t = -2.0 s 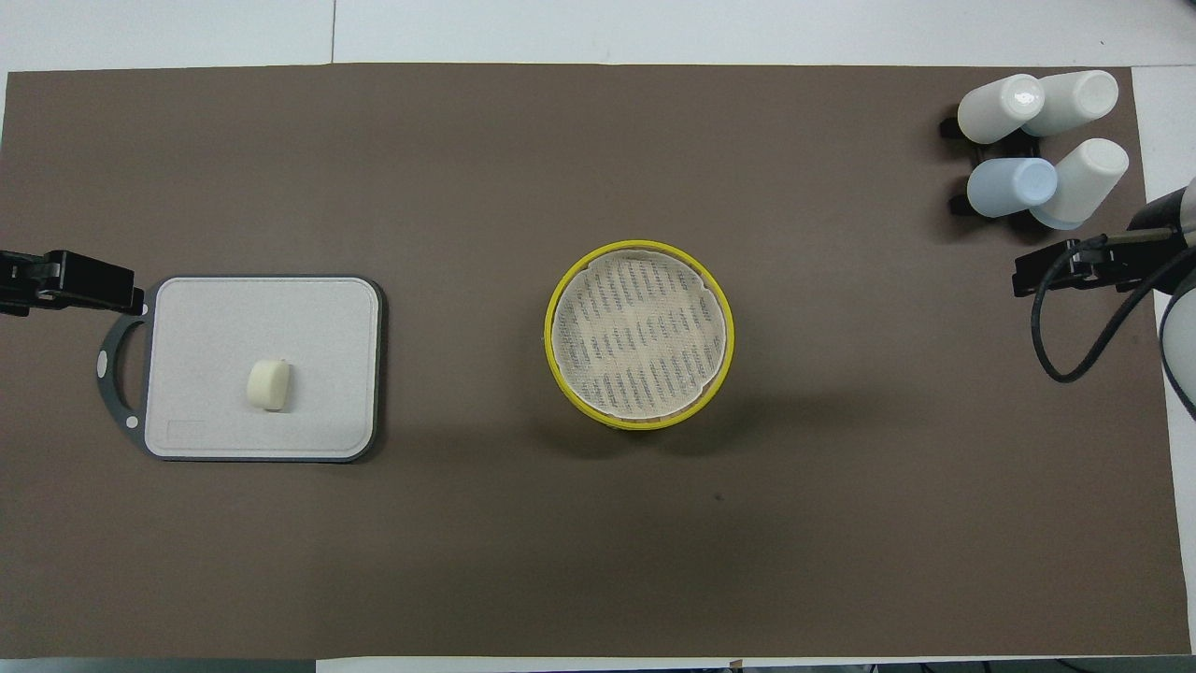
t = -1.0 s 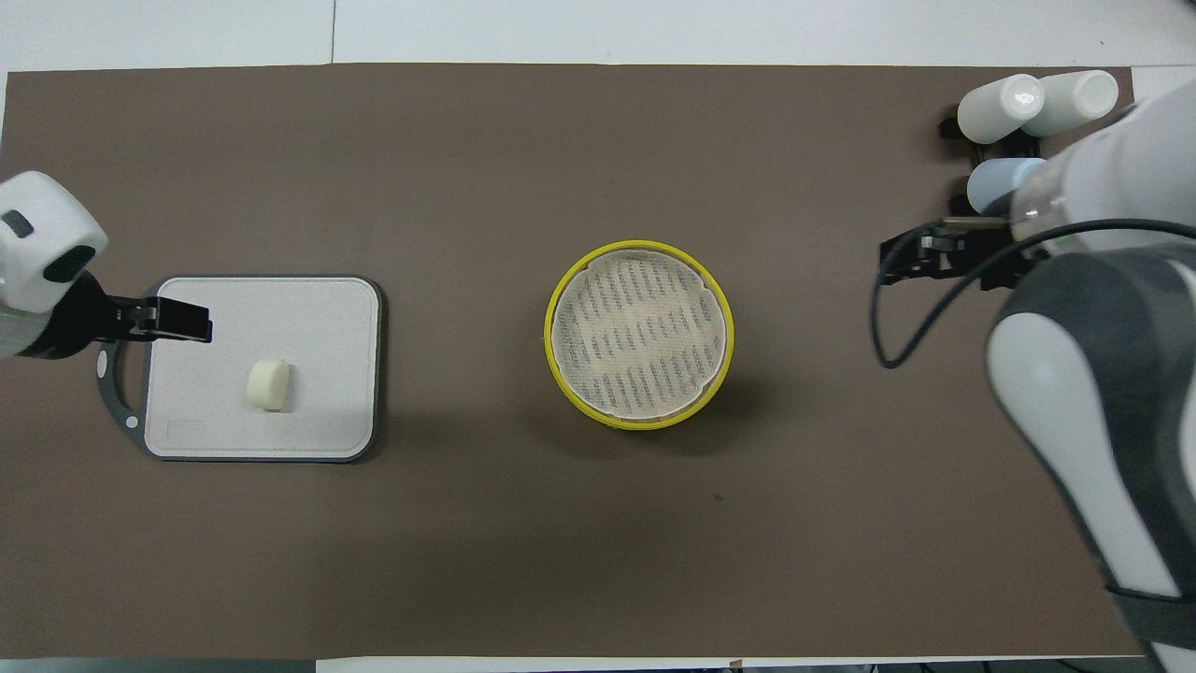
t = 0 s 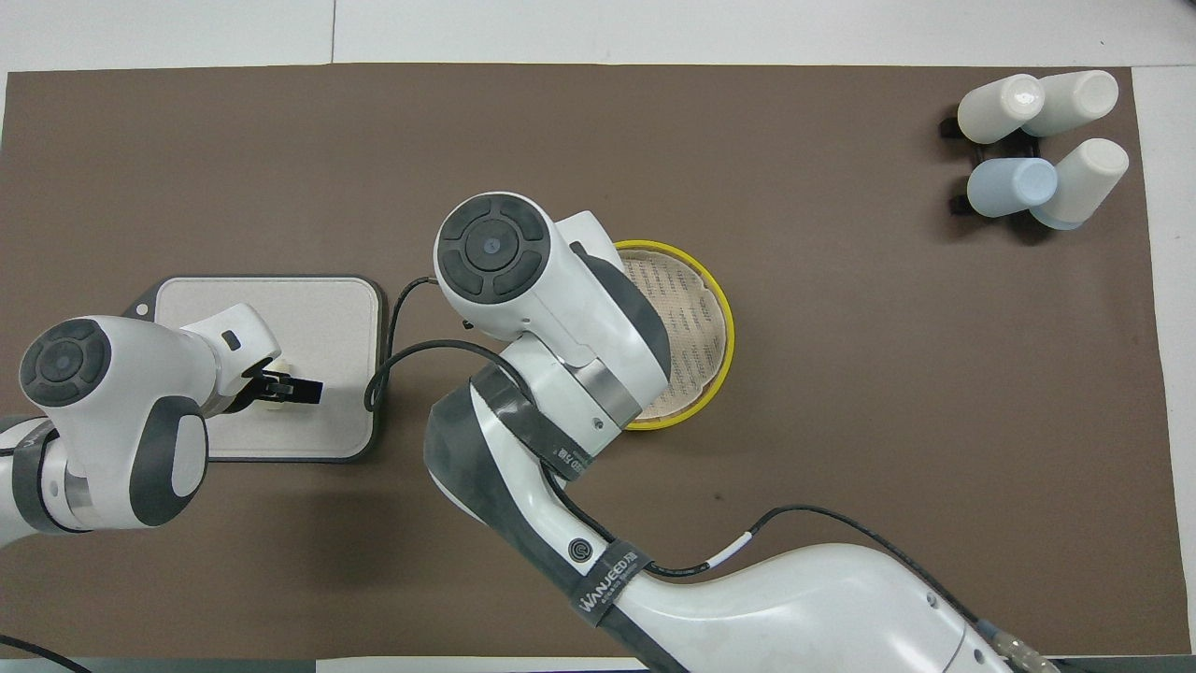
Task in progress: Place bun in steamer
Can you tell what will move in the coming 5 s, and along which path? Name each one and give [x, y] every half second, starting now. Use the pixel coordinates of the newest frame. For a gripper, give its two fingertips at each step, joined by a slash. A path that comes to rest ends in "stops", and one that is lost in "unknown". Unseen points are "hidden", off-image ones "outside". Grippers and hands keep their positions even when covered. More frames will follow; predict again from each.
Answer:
small white bun: [269, 385] [276, 385] [278, 387] [277, 387] [267, 381] hidden hidden hidden hidden [647, 351] [647, 351]
yellow-rimmed steamer lid with white liner: [639, 335] [639, 335] [639, 335] hidden [978, 185] [979, 187] [981, 189] [981, 190] [978, 193] [969, 199] [827, 259]
robot's left gripper: [310, 387]/[245, 378] [301, 386]/[262, 380] [296, 381]/[259, 376] [289, 376]/[260, 372] [272, 361]/[266, 360] [434, 285]/[429, 286] [617, 327]/[612, 328] [651, 339]/[626, 347] [667, 332]/[602, 353] [559, 290]/[485, 317] [253, 300]/[161, 312]
robot's right gripper: [576, 328]/[503, 310] [575, 334]/[507, 318] [556, 330]/[535, 325] [663, 254]/[656, 254] [889, 199]/[882, 200] [886, 203]/[879, 204] [886, 203]/[879, 204] [890, 203]/[883, 204] [889, 204]/[882, 205] [877, 206]/[870, 207] [707, 255]/[700, 254]

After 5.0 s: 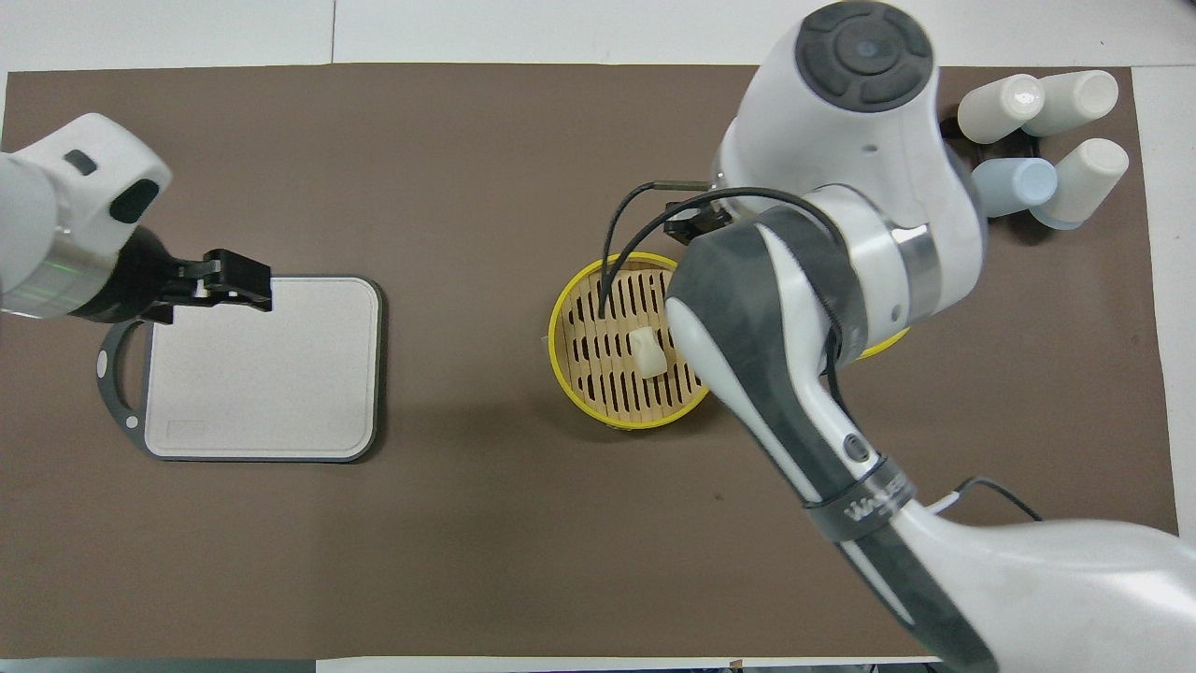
yellow-rimmed steamer lid with white liner: [833, 256] [669, 342] [650, 339] [643, 344] [643, 346] [641, 337] stops
robot's left gripper: [262, 298]/[170, 311] [138, 339]/[42, 343] [140, 345]/[43, 348] [163, 345]/[66, 344] [151, 339]/[52, 339] stops
robot's right gripper: [714, 252]/[707, 252] [574, 324]/[567, 323] [557, 318]/[550, 316] [552, 328]/[546, 326] [556, 331]/[549, 330] [555, 320]/[548, 319] [556, 323]/[550, 321] [577, 319]/[530, 312] [776, 251]/[690, 252] [1015, 261]/[923, 270] [1080, 286]/[985, 293]

